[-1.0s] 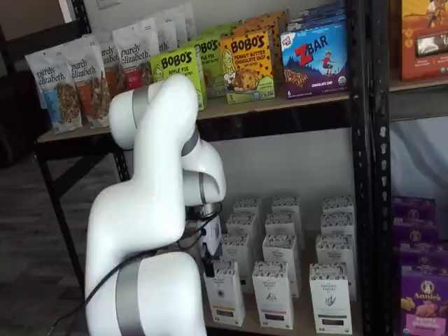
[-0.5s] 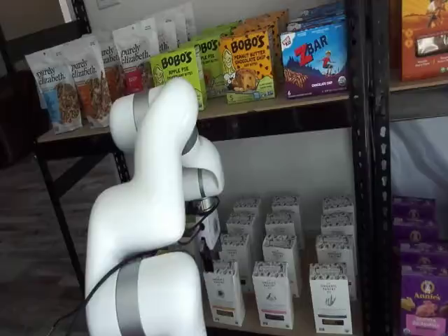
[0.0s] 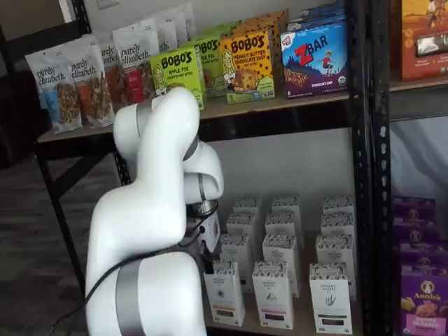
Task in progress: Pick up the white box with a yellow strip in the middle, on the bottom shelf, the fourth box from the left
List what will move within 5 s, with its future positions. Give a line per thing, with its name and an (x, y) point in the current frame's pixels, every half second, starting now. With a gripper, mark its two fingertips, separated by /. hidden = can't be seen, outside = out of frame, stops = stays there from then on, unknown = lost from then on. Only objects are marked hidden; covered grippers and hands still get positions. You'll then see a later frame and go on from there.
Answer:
gripper: (210, 266)/(217, 248) (214, 267)/(221, 249) (218, 271)/(224, 253) (220, 275)/(226, 257) (220, 280)/(227, 261) (222, 281)/(228, 264) (223, 279)/(228, 265) (223, 278)/(227, 266) (224, 277)/(227, 266) (219, 280)/(223, 269) (216, 283)/(220, 272)

